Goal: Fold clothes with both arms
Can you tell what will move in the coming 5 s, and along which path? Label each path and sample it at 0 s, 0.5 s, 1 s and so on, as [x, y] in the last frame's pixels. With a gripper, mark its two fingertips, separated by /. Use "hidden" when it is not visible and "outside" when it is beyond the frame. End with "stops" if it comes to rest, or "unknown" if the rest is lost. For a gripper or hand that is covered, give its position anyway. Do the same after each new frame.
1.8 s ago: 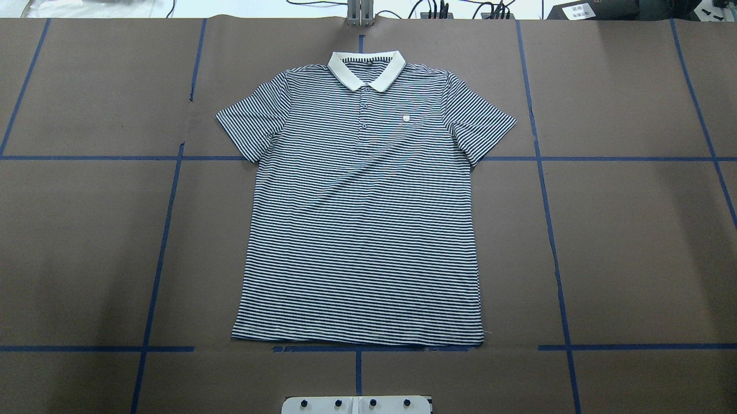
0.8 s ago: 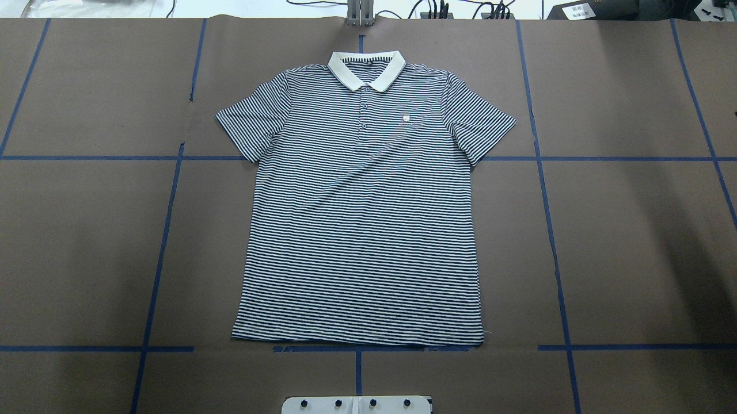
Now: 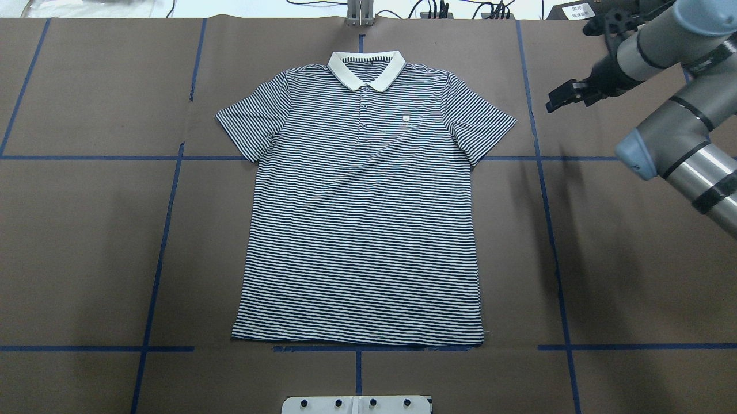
robot's left gripper: outside outside outside outside outside outside outside outside outside [50, 75]/[94, 79] [166, 108]/[207, 102]
robot's right gripper: [546, 110]/[581, 104] [498, 110]/[533, 107] [493, 123]/[528, 118] [493, 125]/[526, 121] [501, 125]/[512, 124] [494, 116]/[495, 116] [455, 110]/[456, 110] [412, 108]/[414, 108] [404, 106]/[416, 104] [403, 106]/[443, 105] [474, 113]/[516, 111]

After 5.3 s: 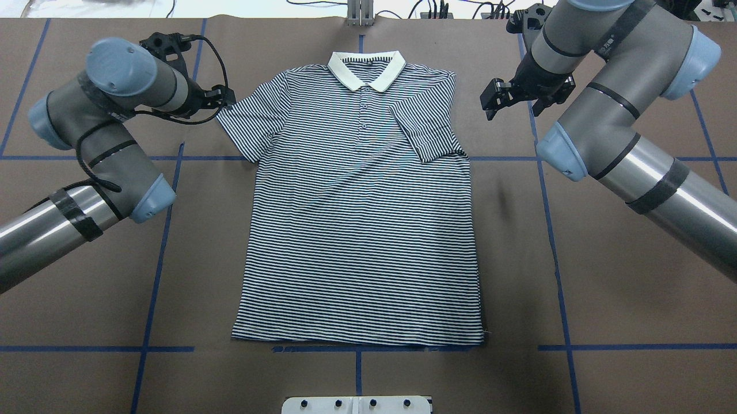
robot's left gripper: [191, 115]/[229, 107] [206, 118]/[242, 112] [210, 118]/[242, 113] [222, 115]/[242, 112] [240, 102]/[241, 102] [281, 86]/[281, 86] [322, 98]/[323, 98] [322, 100]/[346, 90] [288, 124]/[328, 113] [246, 169]/[291, 164] [235, 178]/[279, 173]
robot's right gripper: [488, 117]/[531, 114] [491, 119]/[533, 115] [489, 119]/[531, 115] [489, 119]/[532, 115] [490, 119]/[532, 116] [491, 119]/[533, 116] [491, 119]/[533, 116] [491, 120]/[533, 117] [475, 154]/[520, 156] [453, 245]/[499, 253] [452, 304]/[497, 311]

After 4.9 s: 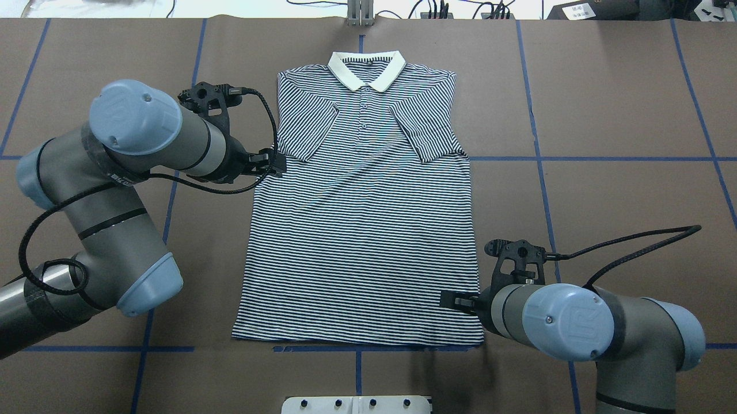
robot's left gripper: [235, 177]/[280, 172] [236, 178]/[281, 173] [238, 177]/[283, 173] [238, 178]/[282, 173] [239, 177]/[284, 172] [238, 178]/[283, 173] [227, 194]/[272, 189] [214, 282]/[259, 269] [225, 336]/[269, 319] [222, 340]/[265, 324] [224, 333]/[263, 318]
robot's right gripper: [451, 298]/[496, 306] [452, 315]/[497, 322] [451, 328]/[494, 333] [457, 331]/[493, 336] [463, 333]/[487, 336] [470, 333]/[474, 334] [468, 330]/[470, 330] [467, 324]/[469, 324] stops

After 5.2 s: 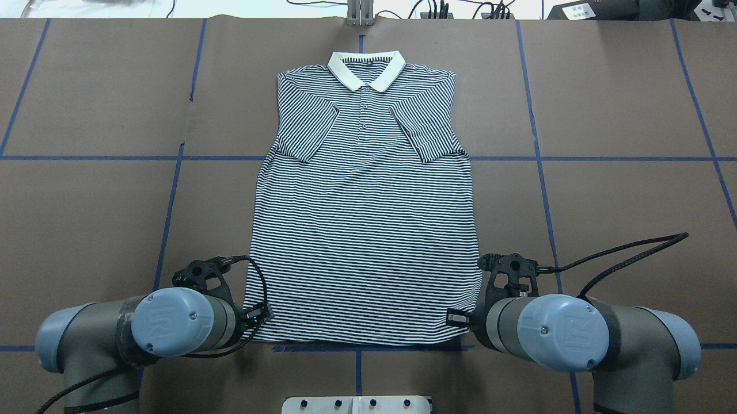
striped polo shirt: [363, 210] [363, 210] [363, 210] [364, 218] [366, 247] [364, 256] [362, 223] [362, 192] [360, 179] [362, 172] [361, 172]
robot's left gripper: [226, 332]/[263, 317] [235, 331]/[258, 322] [248, 327]/[249, 326] [249, 331]/[250, 331] [249, 372]/[250, 371] [250, 381]/[252, 381] [246, 295]/[248, 295] [248, 218]/[250, 218] [248, 145]/[249, 144] [252, 129]/[253, 128] [251, 124]/[252, 123]
robot's right gripper: [466, 320]/[467, 320] [467, 319]/[469, 319] [468, 318]/[469, 319] [478, 323]/[480, 323] [493, 366]/[495, 366] [489, 357]/[491, 357] [462, 253]/[463, 253] [463, 171]/[465, 171] [455, 123]/[457, 123] [457, 101]/[459, 101] [453, 98]/[455, 98]

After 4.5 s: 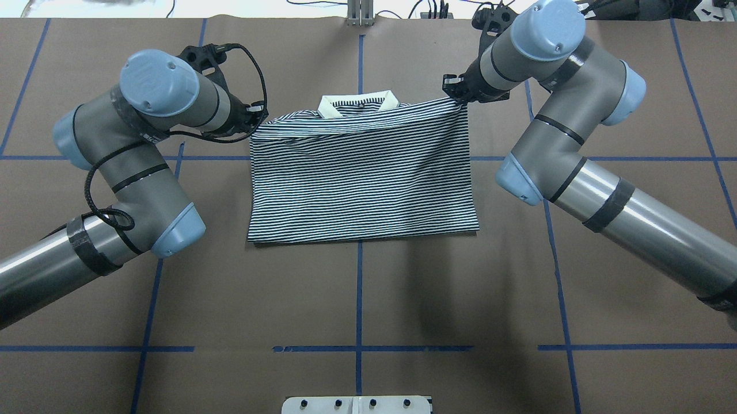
striped polo shirt: [362, 173] [361, 172] [361, 172] [360, 171] [360, 172] [360, 173] [360, 173] [362, 173] [366, 175] [371, 178] [413, 226]
robot's left gripper: [251, 129]/[252, 128] [250, 124]/[251, 124] [256, 116]/[258, 115] [265, 111]/[266, 111] [248, 116]/[278, 105] [248, 117]/[286, 102] [251, 116]/[289, 101] [252, 116]/[290, 101] [252, 116]/[290, 101] [254, 115]/[293, 100] [257, 113]/[296, 97]
robot's right gripper: [457, 102]/[459, 102] [453, 98]/[455, 98] [451, 97]/[453, 97] [445, 97]/[450, 98] [430, 98]/[465, 103] [448, 138]/[487, 146] [449, 189]/[489, 197] [446, 213]/[484, 219] [455, 216]/[469, 218] [471, 221]/[472, 222] [511, 302]/[512, 302]

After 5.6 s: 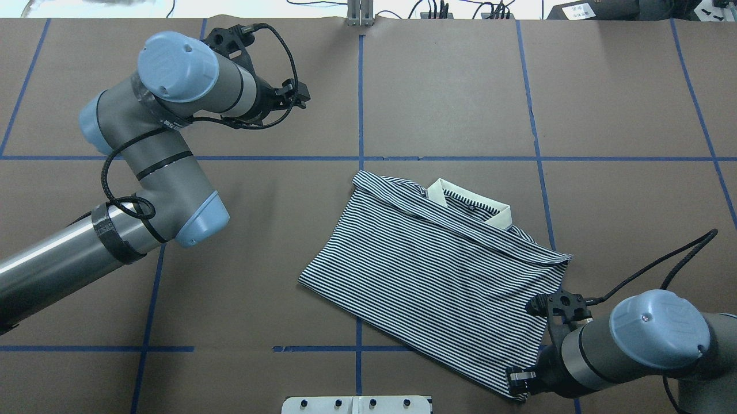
striped polo shirt: [440, 281] [440, 281] [440, 281] [440, 281] [440, 281] [440, 281] [438, 279] [426, 272] [394, 253] [370, 224] [351, 201]
robot's left gripper: [263, 121]/[303, 106] [280, 202]/[320, 183] [295, 272]/[332, 247] [289, 279]/[325, 254] [292, 290]/[325, 268] [298, 288]/[321, 272] [311, 279]/[311, 278] [294, 246]/[295, 245] [274, 184]/[275, 184] [284, 121]/[284, 121] [303, 91]/[304, 91]
robot's right gripper: [512, 388]/[526, 387] [491, 319]/[536, 324] [487, 267]/[532, 275] [486, 264]/[531, 273] [487, 262]/[532, 272] stops

